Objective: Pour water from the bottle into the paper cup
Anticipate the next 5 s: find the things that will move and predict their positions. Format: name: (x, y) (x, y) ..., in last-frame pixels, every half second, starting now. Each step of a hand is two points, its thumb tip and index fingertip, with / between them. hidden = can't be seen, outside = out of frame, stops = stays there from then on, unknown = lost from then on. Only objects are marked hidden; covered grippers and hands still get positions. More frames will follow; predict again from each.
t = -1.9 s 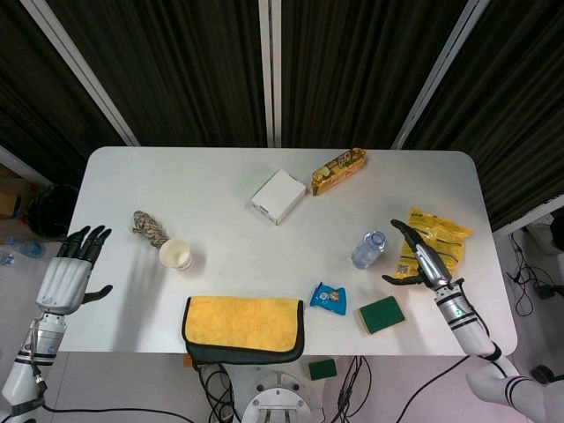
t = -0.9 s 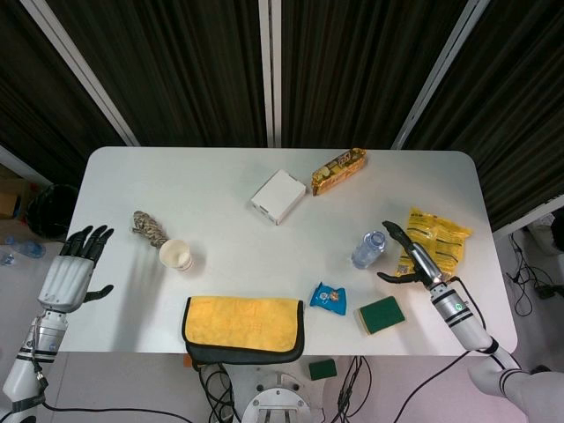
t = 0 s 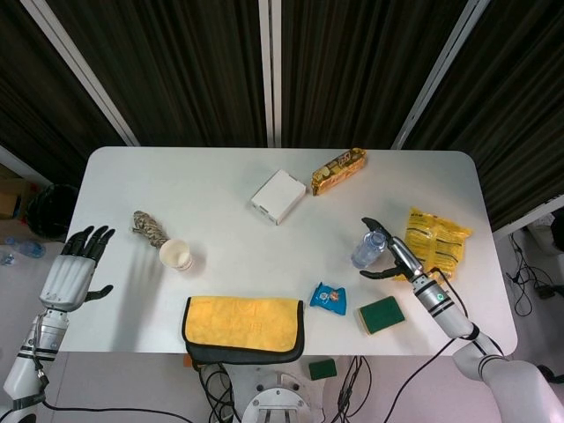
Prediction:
clear plastic water bottle: (368, 249) (368, 249) (366, 249) (368, 247) (377, 238) (396, 222) (404, 216) stops
white paper cup: (176, 255) (176, 255) (176, 255) (176, 255) (176, 255) (176, 255) (176, 255) (176, 255) (176, 255) (182, 255) (212, 255)
left robot hand: (112, 286)/(115, 230) (110, 286)/(112, 230) (108, 287)/(110, 230) (109, 287)/(111, 230) (117, 288)/(121, 232) (142, 289)/(150, 235) (168, 279)/(171, 224) (178, 276)/(177, 224) (177, 273)/(178, 231) (186, 268)/(188, 237) (214, 269)/(219, 239)
right robot hand: (360, 272)/(362, 219) (354, 269)/(356, 218) (355, 255)/(345, 232) (358, 251)/(350, 245) (366, 242)/(360, 238) (385, 226)/(377, 219) (391, 219)/(384, 211) stops

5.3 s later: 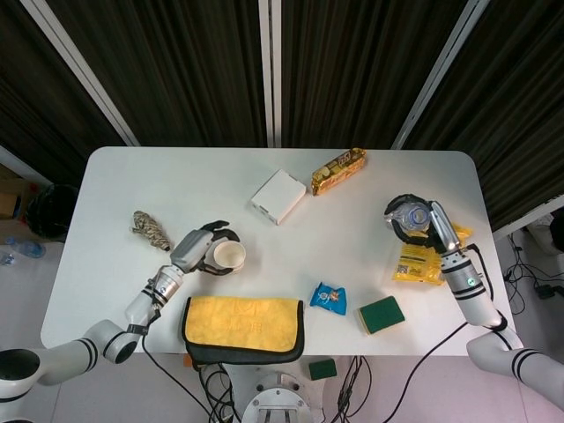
clear plastic water bottle: (407, 216) (414, 211) (414, 211) (416, 211) (416, 211) (404, 216) (377, 225) (346, 226) (323, 225) (313, 226) (310, 223)
white paper cup: (230, 256) (258, 254) (271, 253) stops
left robot hand: (232, 270)/(238, 240) (260, 268)/(266, 239) (272, 267)/(280, 239) (275, 268)/(283, 234) (265, 269)/(276, 223) (221, 262)/(228, 212) (152, 250)/(148, 198) (118, 246)/(102, 193) (112, 248)/(94, 195) stops
right robot hand: (393, 220)/(385, 213) (399, 215)/(392, 208) (400, 214)/(392, 207) (401, 214)/(394, 207) (402, 214)/(394, 207) (390, 221)/(383, 213) (364, 234)/(360, 221) (337, 238)/(330, 218) (319, 240)/(309, 217) (312, 239)/(300, 216) (308, 237)/(296, 214)

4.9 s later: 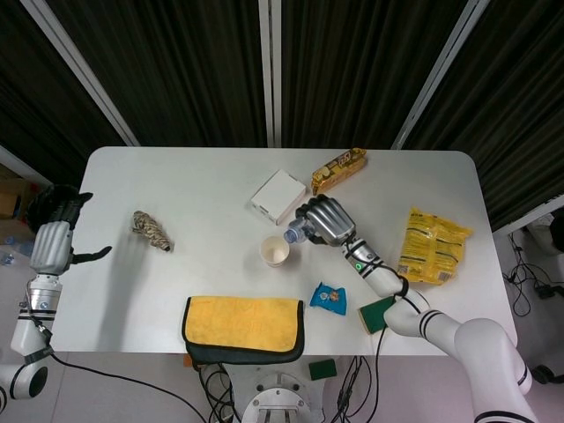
right robot hand: (309, 237)/(297, 214) (306, 235)/(293, 213) (306, 232)/(292, 212) (306, 231)/(292, 212) (305, 231)/(290, 213) (304, 229)/(289, 212) (304, 228)/(288, 211) (303, 228)/(287, 211) (302, 228)/(286, 211) (300, 229)/(285, 211) (294, 226)/(285, 210)

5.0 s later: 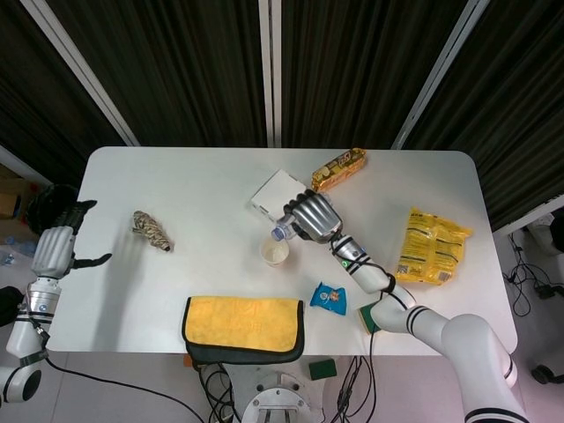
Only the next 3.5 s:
clear plastic water bottle: (303, 217) (322, 216) (353, 220) (365, 232) (363, 238) (365, 240) (371, 240) (376, 240)
left robot hand: (111, 255)/(96, 202) (114, 258)/(101, 206) (121, 264)/(110, 212) (125, 267)/(116, 215) (126, 266)/(117, 215) (127, 265)/(118, 215) stops
right robot hand: (294, 226)/(285, 210) (315, 227)/(308, 207) (342, 224)/(338, 216) (354, 232)/(349, 230) (352, 239)/(346, 237) (354, 244)/(347, 233) (358, 253)/(356, 216) (367, 262)/(372, 209)

